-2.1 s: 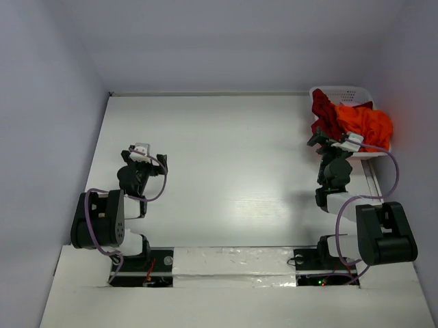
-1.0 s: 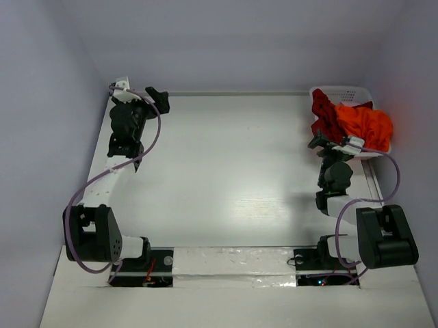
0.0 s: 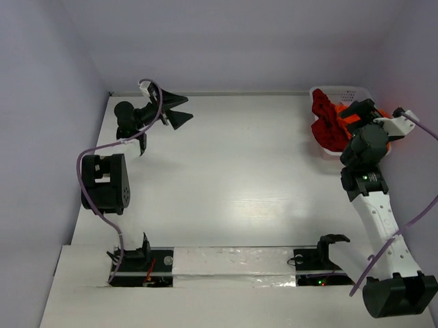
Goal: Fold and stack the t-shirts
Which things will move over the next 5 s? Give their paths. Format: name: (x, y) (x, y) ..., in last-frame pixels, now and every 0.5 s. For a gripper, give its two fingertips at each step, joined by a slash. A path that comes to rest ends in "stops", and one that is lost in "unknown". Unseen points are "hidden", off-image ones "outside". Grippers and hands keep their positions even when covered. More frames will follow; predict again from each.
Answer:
robot's left gripper: (193, 114)/(188, 98) (172, 64)/(187, 69) (141, 96)/(164, 94) (133, 105)/(158, 97) (140, 112)/(163, 101) (137, 116)/(161, 105) (146, 115)/(168, 104) (151, 115)/(173, 104) (148, 117)/(171, 107) (150, 120)/(173, 111) (151, 121)/(174, 111)
robot's right gripper: (356, 100)/(376, 120) (346, 93)/(366, 111) (345, 88)/(366, 106) (332, 95)/(351, 114) (350, 103)/(369, 122) (348, 118)/(362, 132) (343, 112)/(355, 126) (351, 118)/(359, 133) (366, 111)/(375, 127) (370, 137)/(376, 149) (376, 131)/(380, 142)

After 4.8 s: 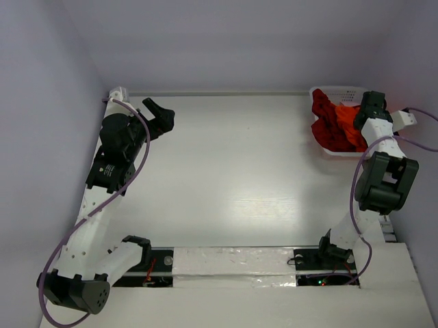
orange t-shirt: (363, 126) (361, 126) (360, 126) (360, 126) (355, 121) (339, 105) (268, 135) (218, 165) (216, 167) (224, 164) (227, 162)
robot's left gripper: (151, 121)/(173, 111) (153, 121)/(175, 112) (152, 122)/(174, 113) (151, 122)/(174, 113) (152, 125)/(175, 116) (156, 134)/(177, 125) (159, 140)/(180, 131) (153, 140)/(174, 129) (157, 144)/(177, 134) stops
robot's right gripper: (375, 134)/(380, 146) (377, 129)/(381, 138) (373, 128)/(378, 138) (373, 132)/(374, 133) (367, 127)/(367, 127) (340, 74)/(340, 74) (270, 63)/(270, 63) (211, 105)/(211, 105) (227, 89)/(227, 89) (254, 95)/(254, 95) (247, 93)/(247, 93)

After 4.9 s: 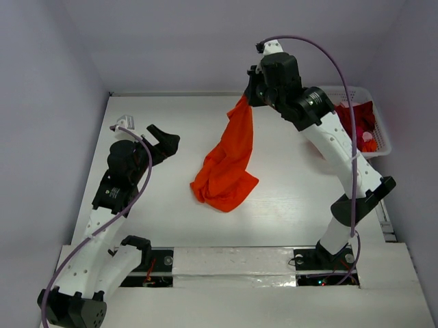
robot's left gripper: (159, 146)/(178, 136) (165, 155)/(184, 145) (160, 148)/(179, 139) (158, 146)/(178, 136) (156, 146)/(176, 136) stops
robot's right gripper: (247, 90)/(247, 90) (243, 86)/(243, 86) (259, 105)/(259, 105) (272, 111)/(274, 111) (268, 102)/(289, 108) (230, 158)/(240, 158) (206, 173)/(218, 171) (203, 187)/(214, 185) (206, 192)/(217, 191) (211, 189)/(222, 188) (210, 182)/(219, 182)

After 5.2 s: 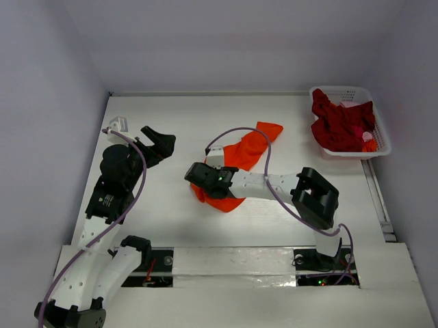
orange t-shirt: (232, 169) (232, 168) (231, 165) (241, 157) (252, 145) (254, 138) (278, 134) (277, 135) (276, 136) (275, 138) (274, 140)
robot's left gripper: (154, 146)/(174, 136) (154, 146)/(174, 136) (156, 154)/(176, 144) (165, 168)/(183, 158) (182, 177)/(197, 167) (201, 183)/(217, 175) (228, 203)/(246, 199) (244, 201)/(261, 197) (237, 197)/(256, 193) (237, 196)/(255, 190) (226, 198)/(245, 190)
robot's right gripper: (212, 182)/(216, 182) (215, 181)/(215, 181) (239, 120)/(239, 120) (249, 96)/(249, 96) (255, 84)/(255, 84) (276, 72)/(276, 72) (284, 65)/(284, 65) (286, 68)/(286, 68) (289, 70)/(289, 70) (290, 72)/(290, 72) (296, 78)/(296, 78)

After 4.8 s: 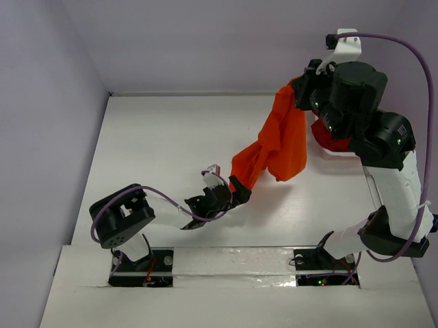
orange t-shirt: (275, 140) (272, 140) (275, 139) (273, 139) (271, 141) (259, 158) (251, 174) (246, 192) (245, 212) (246, 232) (236, 238)
robot's left gripper: (231, 198)/(250, 191) (218, 195)/(239, 188) (222, 191)/(244, 186) (228, 191)/(232, 190) (227, 194)/(228, 194) (205, 172)/(206, 171) (169, 163)/(170, 162) (143, 164)/(144, 163) (127, 174)/(128, 174) (116, 194)/(116, 194) (99, 191)/(99, 191)
robot's right gripper: (296, 78)/(296, 78) (296, 78)/(296, 78) (294, 79)/(294, 79) (293, 79)/(293, 79) (288, 81)/(288, 81) (284, 105)/(284, 105) (329, 135)/(329, 135) (336, 171)/(336, 171) (356, 210)/(356, 210) (384, 237)/(384, 237) (371, 231)/(371, 231)

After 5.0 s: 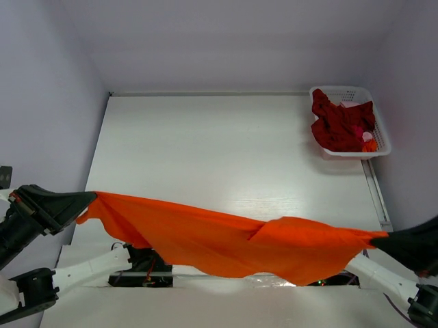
orange t-shirt: (236, 238) (214, 210) (210, 207) (224, 216) (224, 230) (213, 223) (208, 204) (204, 189) (222, 176) (230, 176) (240, 177)
robot's left gripper: (99, 191)/(99, 191) (131, 164)/(132, 163) (140, 169)/(141, 168) (114, 179)/(114, 179) (98, 203)/(97, 204) (97, 181)/(97, 181) (137, 167)/(137, 166) (133, 140)/(134, 139) (139, 122)/(141, 122) (113, 115)/(115, 115) (161, 118)/(163, 117)
robot's right gripper: (371, 231)/(371, 231) (286, 164)/(286, 164) (276, 171)/(276, 171) (356, 186)/(356, 186) (355, 226)/(355, 226) (321, 198)/(321, 198) (270, 152)/(270, 152) (268, 139)/(268, 139) (295, 139)/(295, 139) (310, 145)/(310, 145) (313, 146)/(313, 146)

